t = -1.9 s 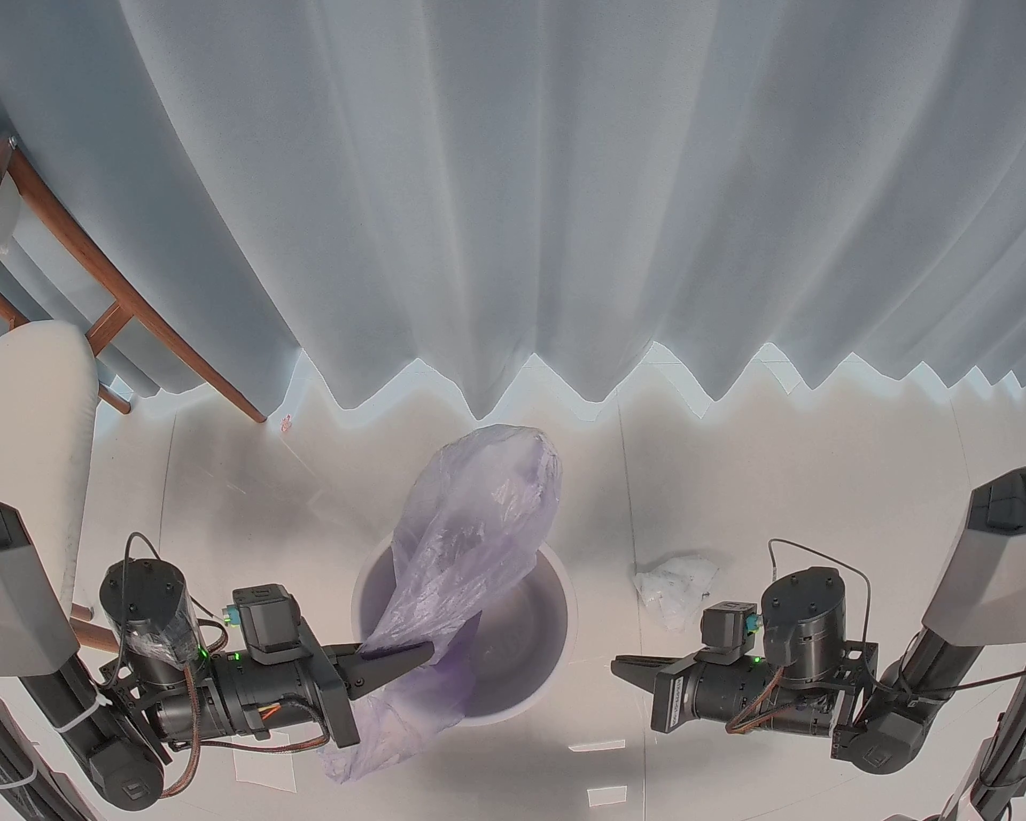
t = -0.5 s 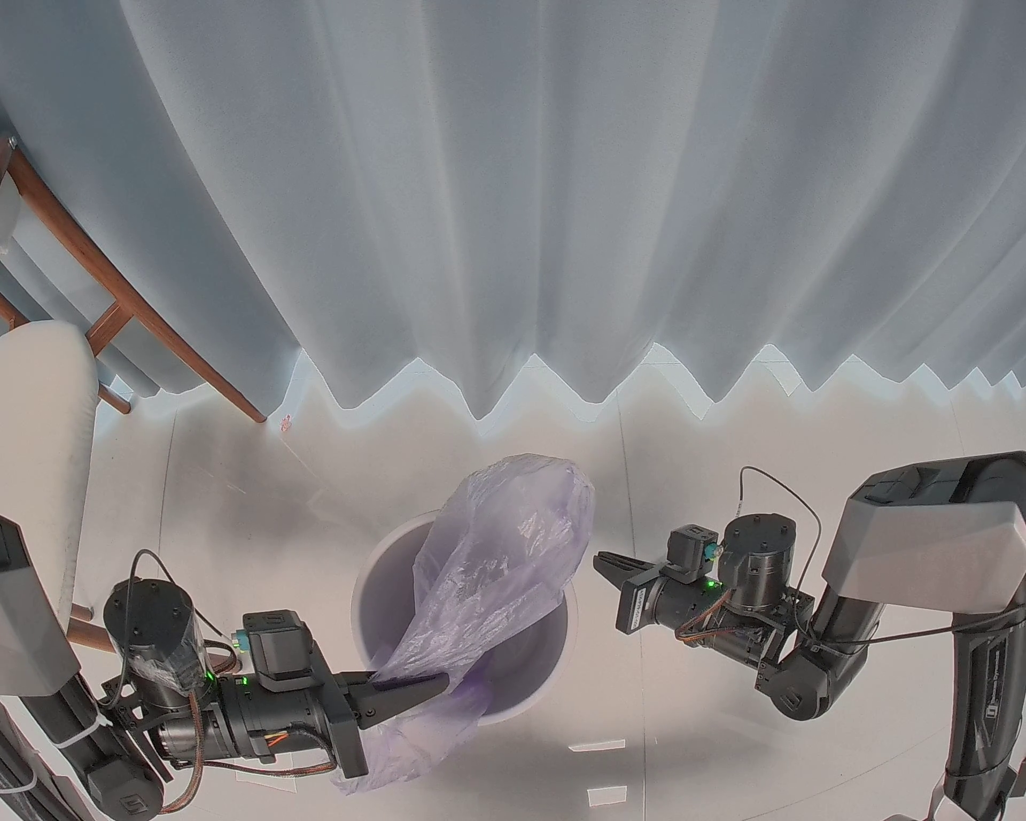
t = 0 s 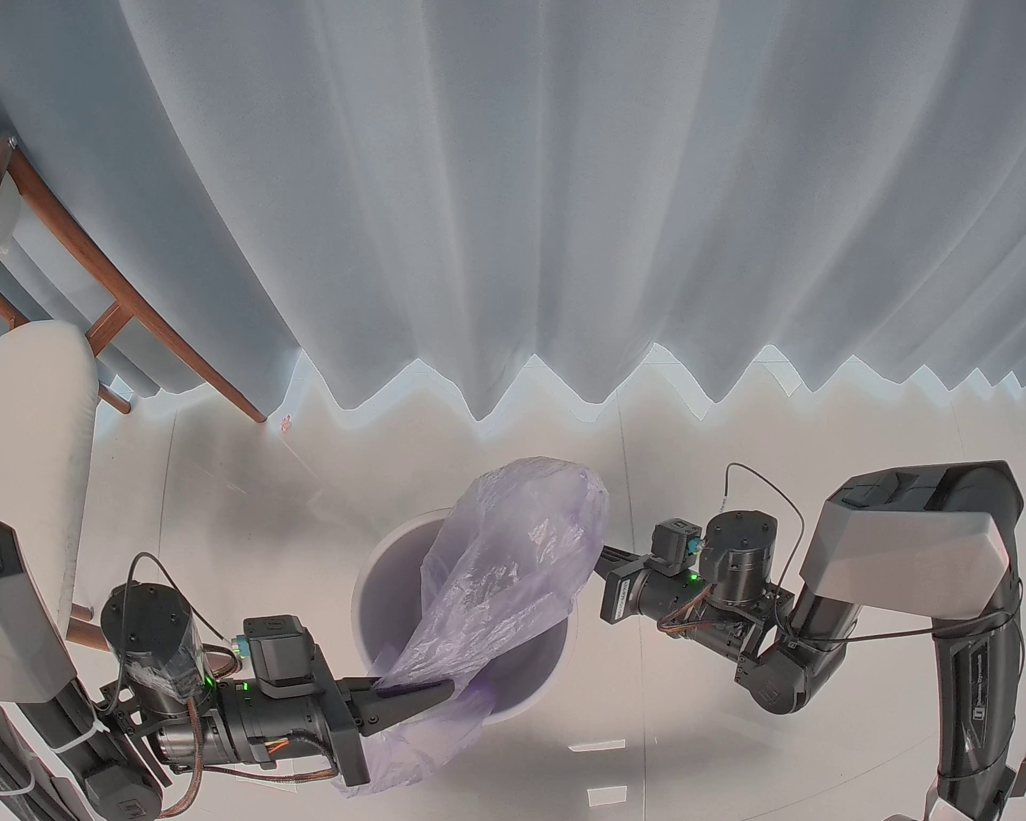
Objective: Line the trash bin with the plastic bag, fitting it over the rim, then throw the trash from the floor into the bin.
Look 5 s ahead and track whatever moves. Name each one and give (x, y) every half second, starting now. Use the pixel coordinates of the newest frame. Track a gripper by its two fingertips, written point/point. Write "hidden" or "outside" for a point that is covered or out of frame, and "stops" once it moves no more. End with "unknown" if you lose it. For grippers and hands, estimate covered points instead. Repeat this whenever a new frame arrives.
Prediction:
purple plastic bag: (494, 609) (488, 624) (482, 638) (480, 647) (492, 634) (503, 621) (506, 611) stops
robot's left gripper: (446, 683)/(448, 686) (459, 701)/(462, 705) (451, 695)/(454, 698) (449, 694)/(452, 697) (450, 691)/(453, 694) (450, 679)/(453, 682) (455, 674)/(458, 677) (458, 677)/(461, 679) (461, 668)/(465, 670) (465, 674)/(468, 677) (465, 678)/(469, 680)
robot's right gripper: (586, 553)/(590, 552) (563, 531)/(567, 529) (510, 589)/(514, 587) (464, 676)/(468, 673) (543, 659)/(547, 657) (631, 702)/(634, 700) (613, 726)/(666, 690) (611, 734)/(667, 690) (606, 705)/(657, 677) (587, 705)/(648, 697) (567, 695)/(640, 693)

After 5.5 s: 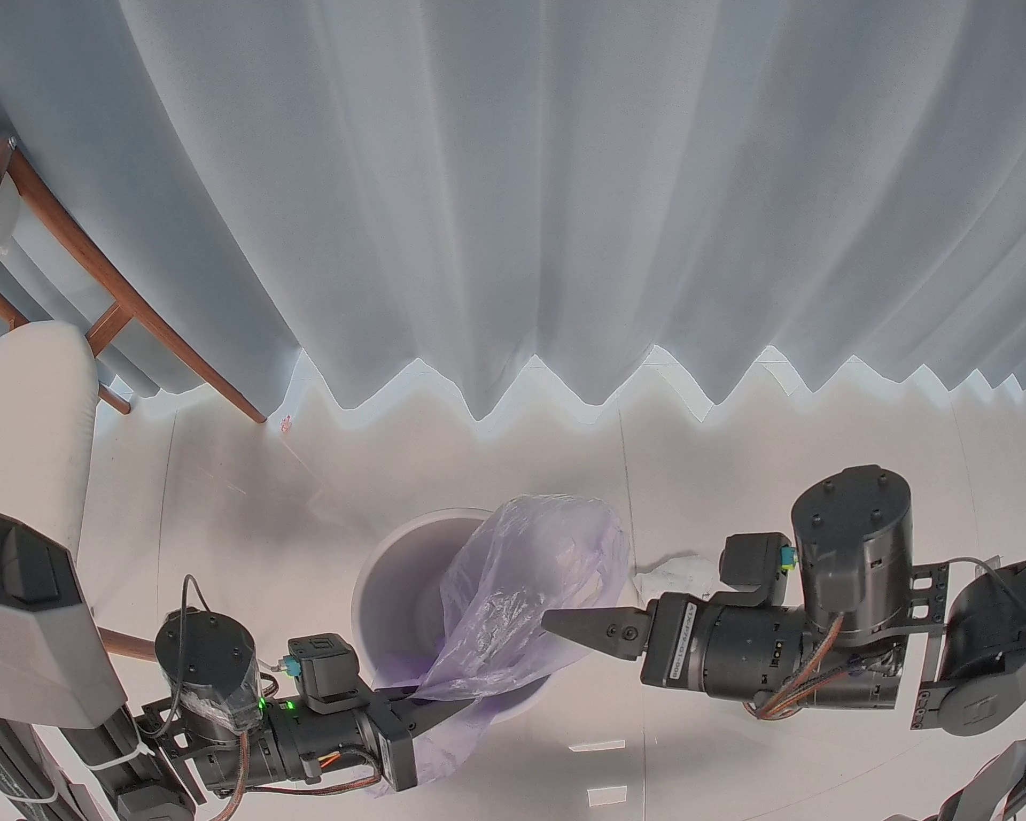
purple plastic bag: (513, 619) (515, 617) (515, 616) (516, 618) (519, 622) (523, 621) (524, 625) (526, 628) (518, 632) (508, 637) (502, 640)
robot's left gripper: (468, 688)/(472, 691) (468, 686)/(472, 689) (469, 685)/(472, 688) (467, 679)/(471, 682) (467, 678)/(470, 681) (469, 682)/(473, 685) (469, 686)/(472, 688) (477, 702)/(481, 705) (501, 743)/(504, 746) (436, 646)/(511, 683) (339, 592)/(419, 623)
robot's right gripper: (551, 625)/(634, 644) (565, 603)/(644, 629) (565, 620)/(644, 643) (573, 623)/(604, 633) (590, 609)/(594, 610) (586, 606)/(591, 607) (567, 614)/(571, 614) (578, 616)/(582, 617) (594, 584)/(598, 585) (603, 575)/(607, 576) (610, 568)/(613, 569)

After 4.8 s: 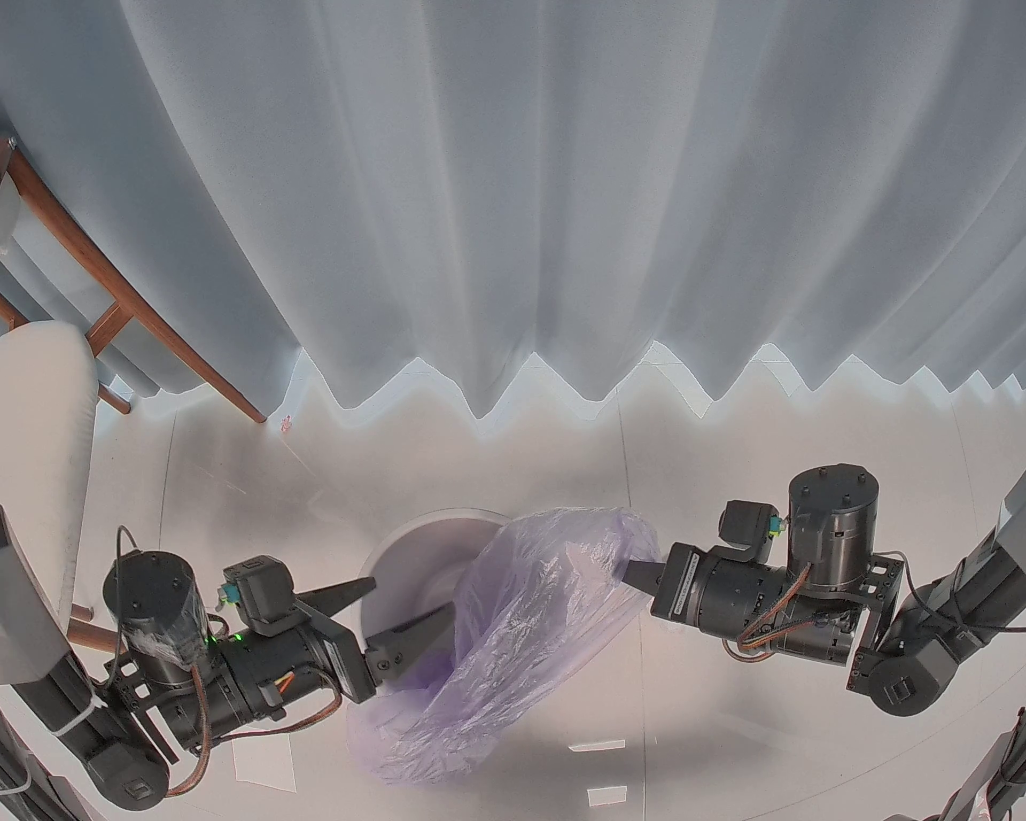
purple plastic bag: (502, 640) (503, 640) (503, 640) (503, 639) (501, 638) (500, 638) (498, 627) (494, 616) (487, 610) (485, 599) (484, 588)
robot's left gripper: (374, 581)/(449, 609) (325, 669)/(402, 714) (329, 686)/(395, 750) (339, 696)/(395, 762) (368, 693)/(415, 748) (382, 699)/(384, 702) (384, 687)/(387, 689) (394, 642)/(397, 643) (393, 610)/(396, 610) (387, 595)/(389, 596) (378, 577)/(381, 577)
robot's right gripper: (608, 569)/(612, 570) (611, 564)/(615, 565) (612, 566)/(615, 567) (609, 569)/(613, 570) (605, 570)/(609, 571) (605, 571)/(608, 572) (600, 560)/(603, 561) (596, 547)/(599, 549) (593, 561)/(597, 562) (601, 539)/(604, 541) (602, 526)/(605, 528)

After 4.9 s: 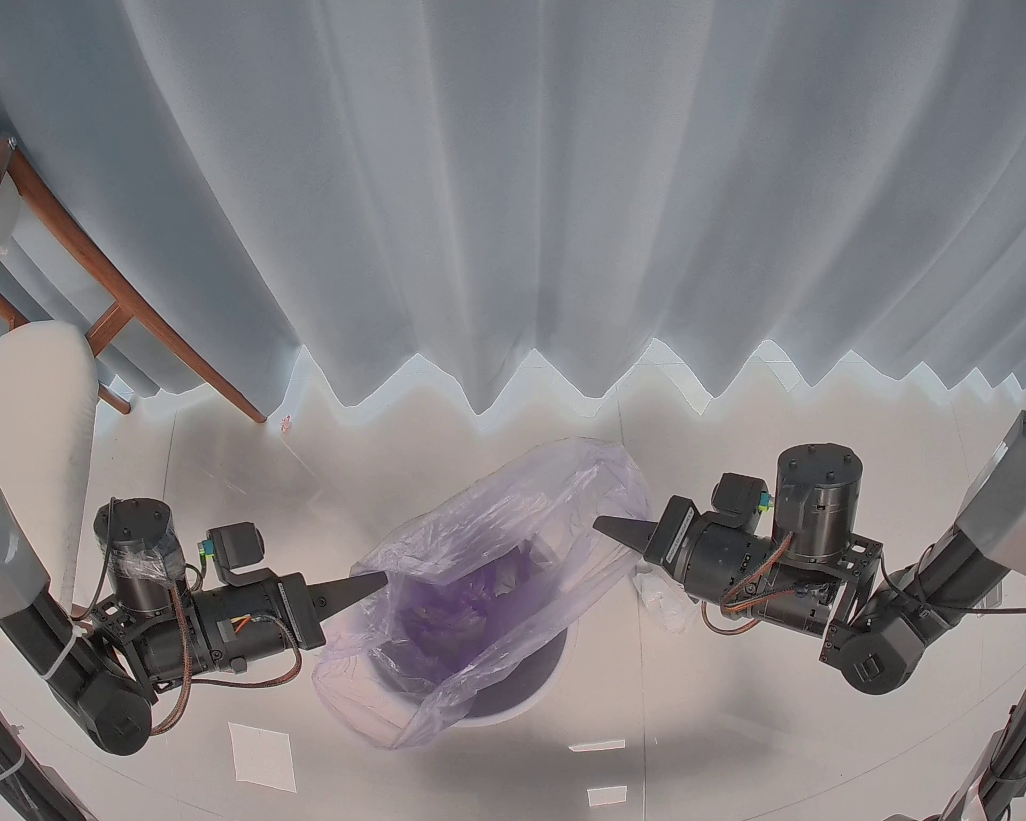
purple plastic bag: (484, 588) (481, 581) (476, 565) (473, 553) (471, 560) (473, 563) (477, 557) (482, 556) (484, 559) stops
robot's left gripper: (380, 578)/(382, 578) (376, 572)/(379, 572) (374, 552)/(376, 551) (375, 536)/(377, 535) (377, 539)/(379, 538) (381, 547)/(383, 545) (383, 550)/(384, 549) (383, 552)/(384, 550) (385, 554)/(387, 553) (387, 557)/(389, 555) (402, 570)/(404, 569)
robot's right gripper: (601, 527)/(604, 529) (604, 517)/(607, 519) (606, 485)/(608, 488) (625, 468)/(627, 471) (623, 478)/(625, 481) (622, 483)/(624, 486) (610, 470)/(631, 498) (597, 483)/(631, 531) (588, 523)/(628, 566) (546, 579)/(592, 613) (485, 608)/(538, 648)

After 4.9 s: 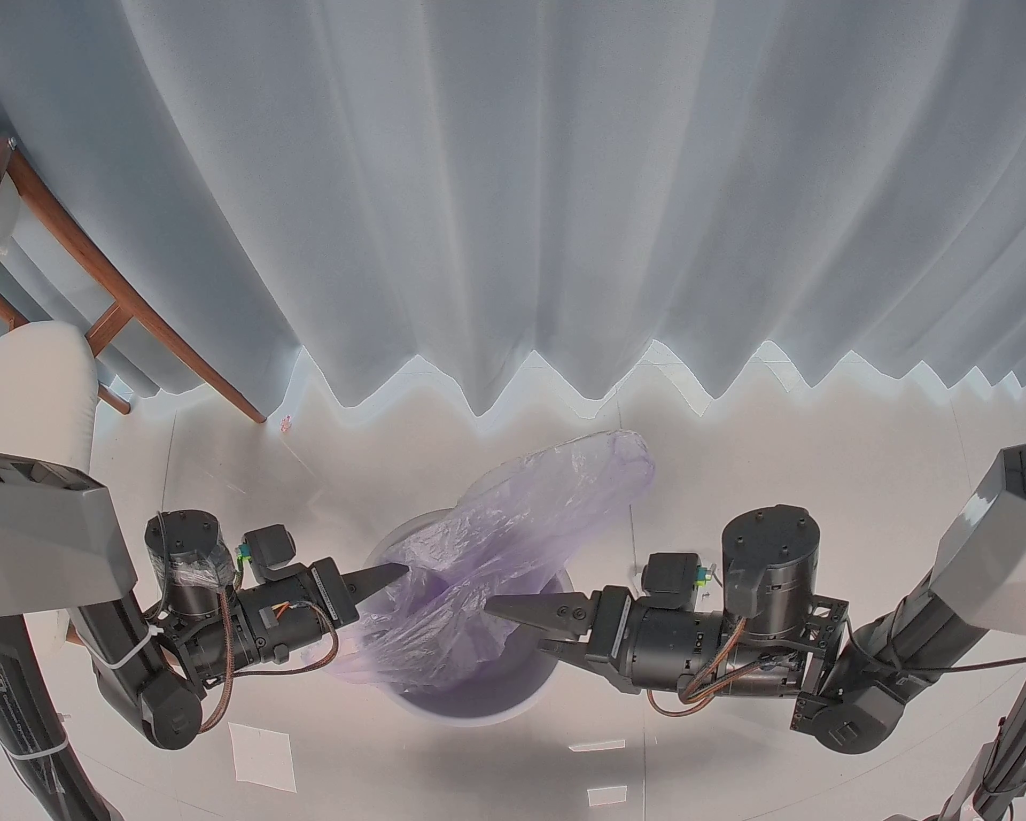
purple plastic bag: (487, 564) (496, 567) (503, 570) (501, 568) (498, 552) (495, 536) (492, 531) (486, 534) (492, 548) (502, 568) (501, 592)
robot's left gripper: (401, 568)/(403, 567) (419, 585)/(421, 584) (426, 594)/(429, 593) (408, 567)/(410, 566) (373, 503)/(374, 501) (357, 519)/(359, 517) (360, 568)/(362, 566) (327, 561)/(329, 559) (334, 598)/(335, 595) (345, 637)/(347, 636) (350, 668)/(352, 667)
robot's right gripper: (493, 610)/(544, 649) (473, 596)/(532, 640) (477, 594)/(527, 632) (518, 608)/(521, 611) (611, 505)/(613, 508) (619, 511)/(621, 514) (612, 546)/(614, 549) (612, 542)/(614, 545) (628, 544)/(630, 547) (634, 584)/(637, 586) (624, 614)/(627, 615)

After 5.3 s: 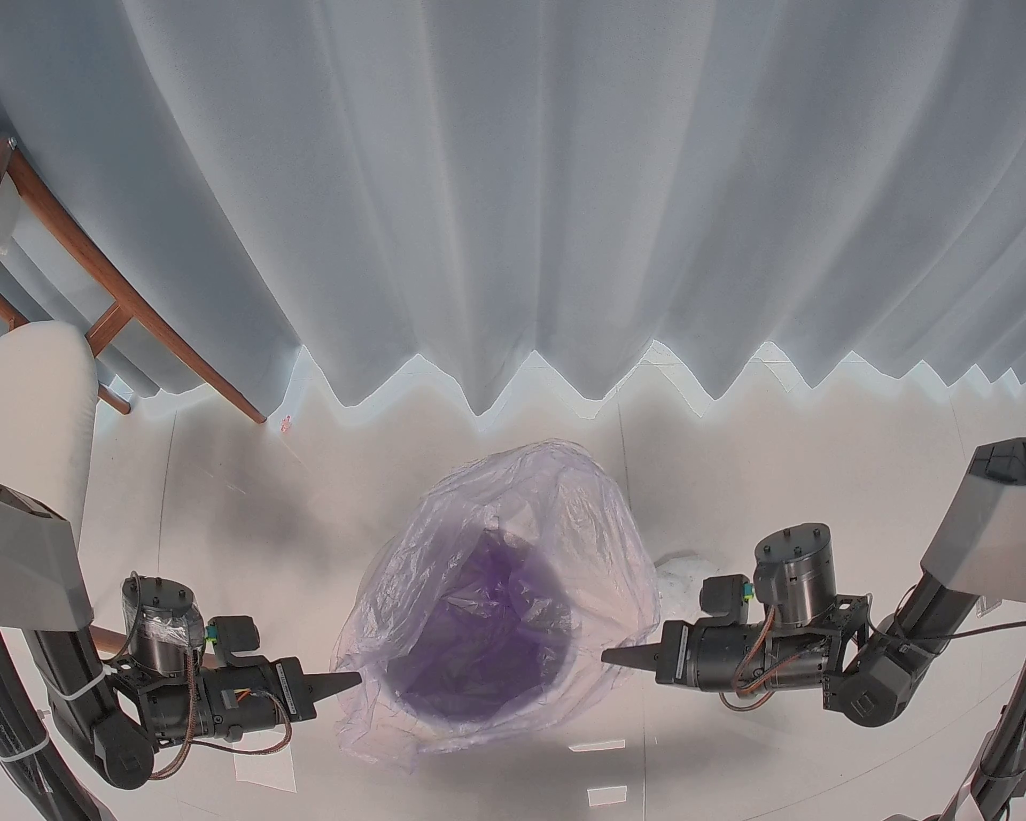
purple plastic bag: (500, 606) (498, 629) (498, 650) (494, 662) (487, 666) (480, 661) (476, 655) (477, 649) (478, 643) (479, 638) (479, 633)
robot's left gripper: (355, 679)/(357, 678) (352, 708)/(354, 708) (350, 717)/(353, 717) (337, 703)/(340, 703) (328, 695)/(331, 694) (318, 685)/(320, 684) (311, 679)/(314, 678) (308, 678)/(311, 678) (267, 668)/(329, 660) (257, 611)/(321, 604) (258, 624)/(332, 649)
robot's right gripper: (609, 657)/(612, 658) (603, 695)/(606, 695) (606, 719)/(610, 718) (615, 708)/(618, 708) (617, 702)/(621, 702) (624, 679)/(628, 678) (627, 664)/(630, 664) (596, 676)/(656, 673) (593, 676)/(653, 671) (593, 671)/(652, 665) (600, 659)/(658, 652)

